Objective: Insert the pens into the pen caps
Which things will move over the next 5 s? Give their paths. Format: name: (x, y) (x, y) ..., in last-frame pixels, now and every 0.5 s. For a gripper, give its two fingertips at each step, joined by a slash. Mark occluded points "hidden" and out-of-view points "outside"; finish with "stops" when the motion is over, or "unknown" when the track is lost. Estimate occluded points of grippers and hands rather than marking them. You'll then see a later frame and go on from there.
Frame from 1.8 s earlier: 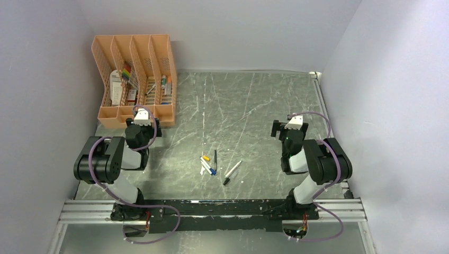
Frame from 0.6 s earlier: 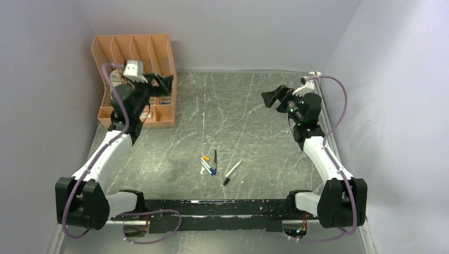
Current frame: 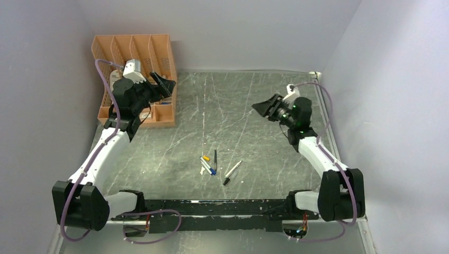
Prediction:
thin dark pen: (215, 159) (215, 159) (215, 159) (215, 159) (218, 161) (219, 156) (220, 141) (220, 131) stops
robot's left gripper: (159, 86)/(174, 82) (181, 101)/(183, 101) (173, 103)/(187, 102) (171, 105)/(185, 103) (171, 106)/(184, 104) (171, 106)/(184, 104) (187, 105)/(202, 107) (201, 111)/(212, 116) (207, 113)/(215, 118) (211, 117)/(217, 120) (216, 119)/(218, 120)
robot's right gripper: (253, 105)/(258, 107) (230, 141)/(232, 141) (221, 158)/(231, 154) (213, 156)/(223, 152) (214, 157)/(219, 155) (216, 155)/(218, 154) (217, 135)/(218, 134) (218, 128)/(219, 126) stops

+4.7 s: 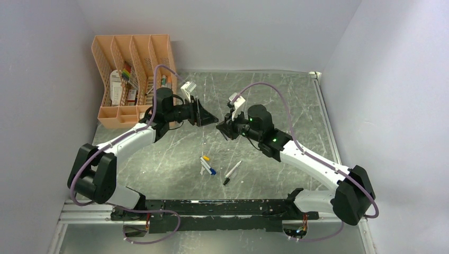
thin dark pen: (222, 131) (221, 127) (220, 122) (225, 117) (231, 111) (236, 106) (238, 105) (237, 105) (237, 106) (236, 112) (237, 116)
robot's left gripper: (213, 117)/(218, 120) (218, 119)/(218, 119) (216, 113)/(216, 113) (220, 103)/(220, 103) (230, 103)/(230, 103) (232, 101)/(232, 101) (235, 100)/(235, 100) (237, 102)/(237, 102) (234, 105)/(235, 106) (225, 92)/(230, 98) (226, 101)/(227, 104)
robot's right gripper: (217, 126)/(218, 124) (218, 126)/(219, 124) (222, 121)/(234, 114) (240, 111)/(241, 119) (241, 103)/(237, 110) (239, 104)/(237, 107) (240, 103)/(235, 109) (239, 102)/(237, 106) (240, 101)/(240, 102) (236, 101)/(236, 101) (236, 111)/(236, 111)

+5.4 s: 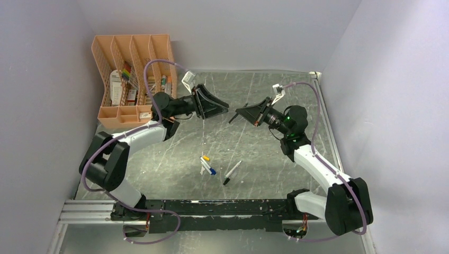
thin dark pen: (238, 114) (238, 112) (239, 112) (232, 107) (223, 105) (221, 106) (218, 106) stops
robot's left gripper: (228, 105)/(227, 109) (231, 110)/(231, 114) (239, 119)/(239, 119) (231, 116)/(231, 116) (223, 113)/(223, 113) (218, 111)/(218, 111) (217, 112)/(217, 112) stops
robot's right gripper: (237, 109)/(238, 109) (237, 108)/(237, 108) (237, 108)/(237, 108) (241, 108)/(247, 106) (237, 138)/(240, 138) (235, 168)/(243, 167) (235, 174)/(243, 173) (232, 174)/(241, 172) (232, 174)/(238, 173) (235, 173)/(236, 173) (234, 166)/(236, 165)

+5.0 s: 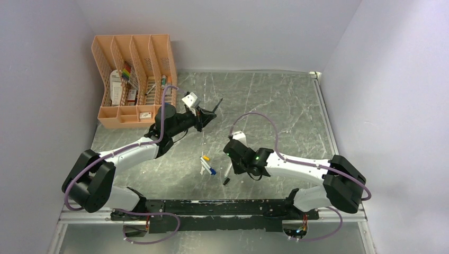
thin dark pen: (217, 107) (210, 105) (206, 106) (206, 107) (206, 108) (206, 108) (206, 109) (205, 108) stops
robot's left gripper: (215, 114)/(215, 114) (209, 112)/(209, 112) (205, 114)/(205, 114) (205, 114)/(205, 114) (205, 115)/(205, 115) (205, 116)/(205, 116) (205, 116)/(205, 116) (205, 116)/(205, 116) (202, 113)/(202, 113) stops
robot's right gripper: (235, 167)/(236, 166) (220, 158)/(221, 157) (216, 156)/(220, 154) (217, 162)/(218, 162) (225, 155)/(225, 155) (223, 148)/(223, 148) (222, 142)/(223, 141) (215, 143)/(225, 140) (214, 146)/(222, 144) stops

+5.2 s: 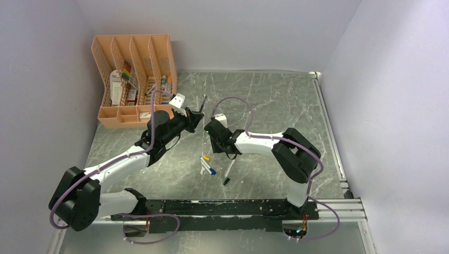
thin dark pen: (203, 106) (203, 106) (203, 107) (208, 109) (218, 114) (223, 115) stops
robot's left gripper: (202, 113)/(202, 113) (202, 114)/(202, 114) (202, 115)/(202, 115) (209, 116)/(209, 116) (222, 122)/(222, 122) (225, 124)/(225, 124) stops
robot's right gripper: (215, 148)/(221, 146) (216, 148)/(220, 147) (219, 148)/(220, 148) (230, 120)/(231, 120) (228, 98)/(230, 98) (229, 93)/(230, 93) (228, 93)/(229, 93) (228, 96)/(229, 96) (228, 97)/(229, 97) (226, 99)/(228, 99) (228, 96)/(229, 96)

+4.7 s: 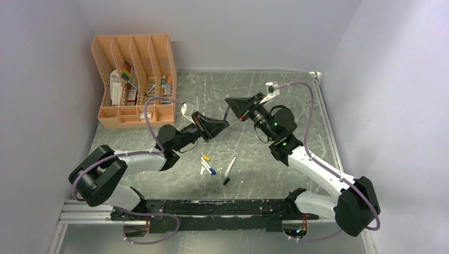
clear pen cap: (227, 97) (229, 93) (229, 93) (230, 92) (231, 92) (231, 94) (231, 94) (232, 95) (231, 97) (233, 96) (236, 94)

